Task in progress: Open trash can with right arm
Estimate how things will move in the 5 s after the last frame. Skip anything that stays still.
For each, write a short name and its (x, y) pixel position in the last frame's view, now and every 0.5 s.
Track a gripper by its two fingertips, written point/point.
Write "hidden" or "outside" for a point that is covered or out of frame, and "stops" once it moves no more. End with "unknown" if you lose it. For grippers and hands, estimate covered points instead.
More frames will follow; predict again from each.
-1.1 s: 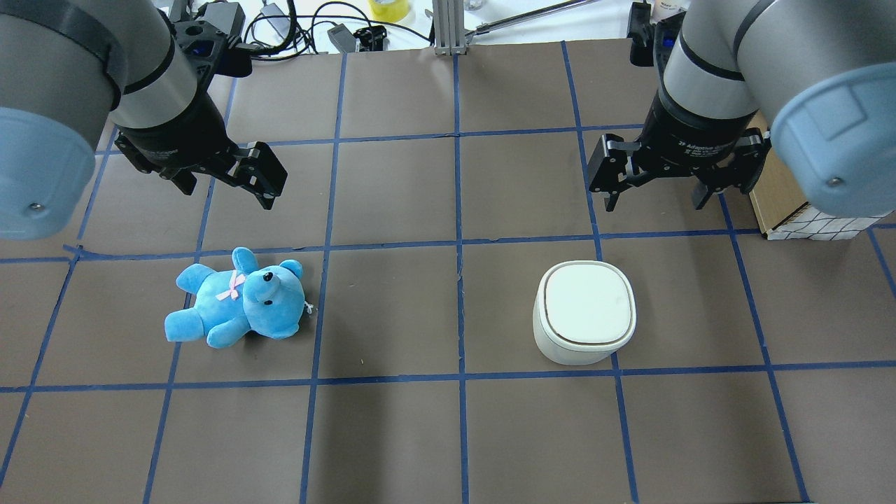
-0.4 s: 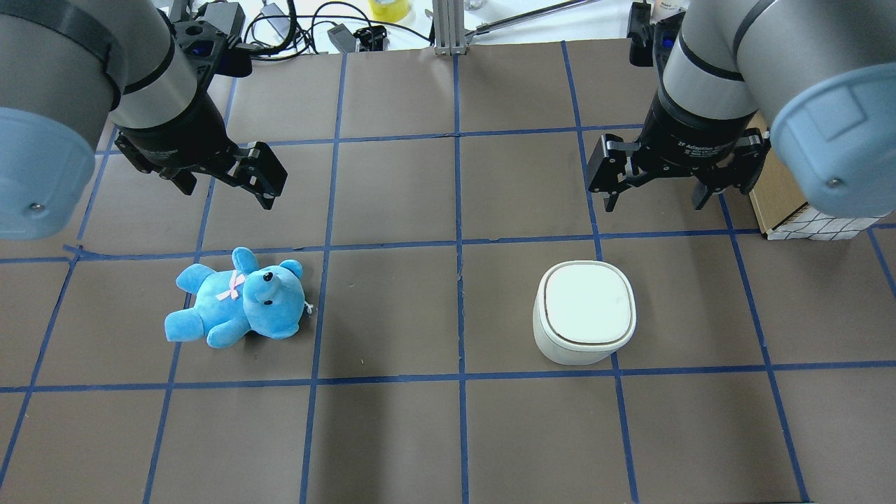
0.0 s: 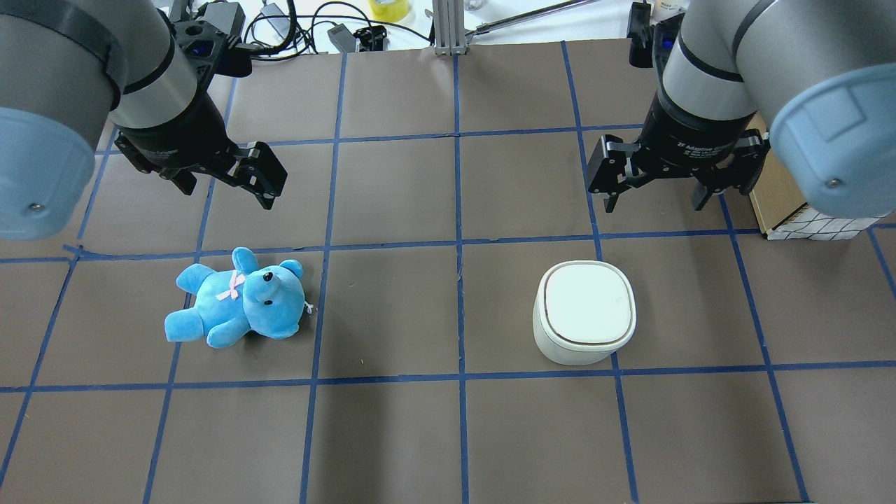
robot's right gripper: (611, 206)/(692, 205) (612, 207)/(694, 205) (612, 206)/(693, 205) (612, 206)/(693, 205) (612, 205)/(694, 204) (613, 204)/(694, 203) (613, 204)/(694, 203) (613, 204)/(694, 203) (614, 204)/(694, 203) (622, 211)/(681, 210) (638, 247)/(638, 247)

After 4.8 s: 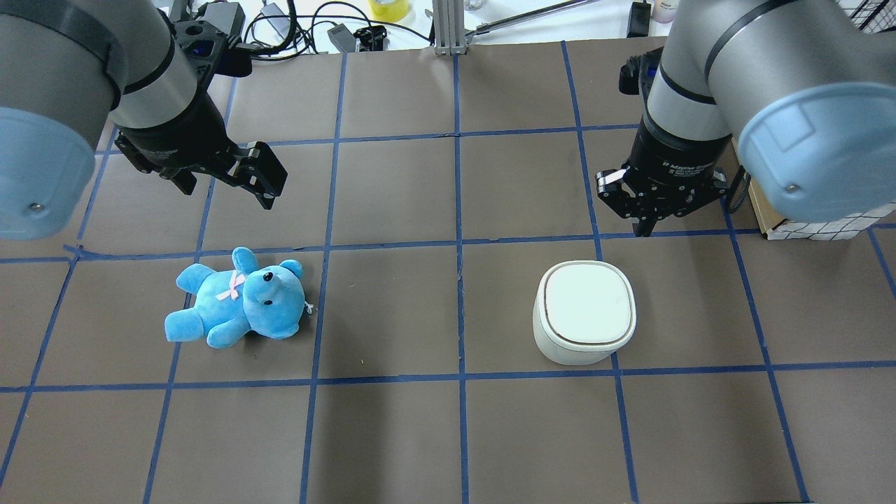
robot's right gripper: (636, 231)/(648, 231) (635, 266)/(636, 266) (633, 283)/(633, 283) (629, 293)/(629, 293) (629, 297)/(629, 297) (622, 300)/(623, 300) (620, 298)/(620, 298) (621, 300)/(621, 300) (626, 291)/(627, 291) (639, 256)/(640, 257) (625, 208)/(690, 209)

